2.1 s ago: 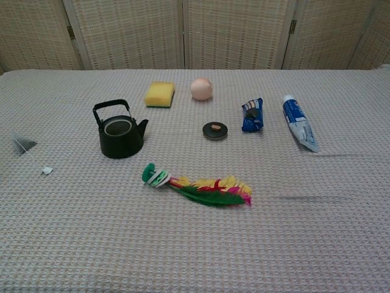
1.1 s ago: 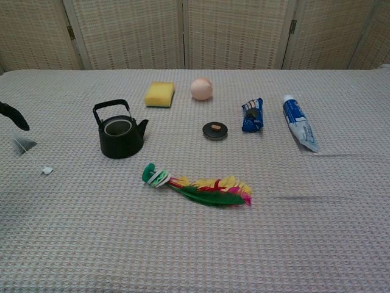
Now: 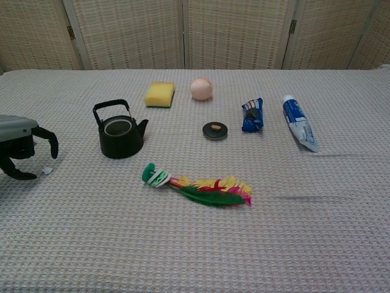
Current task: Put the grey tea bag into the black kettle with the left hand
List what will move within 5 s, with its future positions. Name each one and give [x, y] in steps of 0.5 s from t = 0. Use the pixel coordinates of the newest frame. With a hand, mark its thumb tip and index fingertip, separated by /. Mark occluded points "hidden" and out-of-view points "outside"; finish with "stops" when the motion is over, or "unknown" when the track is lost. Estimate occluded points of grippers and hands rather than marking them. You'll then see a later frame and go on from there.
grey tea bag: [23, 145] [23, 145] [23, 145] [23, 145] [23, 145] [23, 145] [27, 146] [62, 151] [95, 140] [108, 123] [113, 119]
left robot hand: [36, 177]/[54, 158] [36, 178]/[51, 162] [39, 178]/[50, 165] [41, 176]/[48, 167] [42, 175]/[46, 169] [38, 166]/[42, 160] [39, 134]/[42, 127] [53, 93]/[56, 86] [72, 69]/[75, 61] [89, 50]/[92, 43] [95, 49]/[98, 42]

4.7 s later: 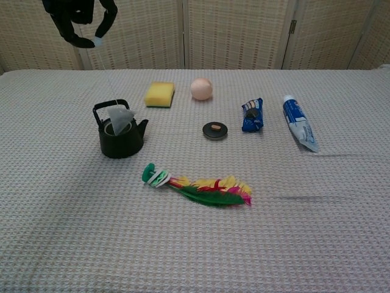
grey tea bag: [120, 118] [109, 120] [112, 123] [115, 126] [118, 128] [118, 128] [118, 128] [118, 128] [118, 129] [119, 131] [121, 133]
left robot hand: [94, 45]/[98, 37] [95, 53]/[99, 45] [110, 59]/[113, 53] [128, 75]/[135, 68] [153, 122]/[182, 104] [144, 147]/[198, 106] [95, 130]/[129, 112] [88, 141]/[121, 125] [90, 145]/[122, 129] [93, 150]/[124, 132] [102, 142]/[131, 130]

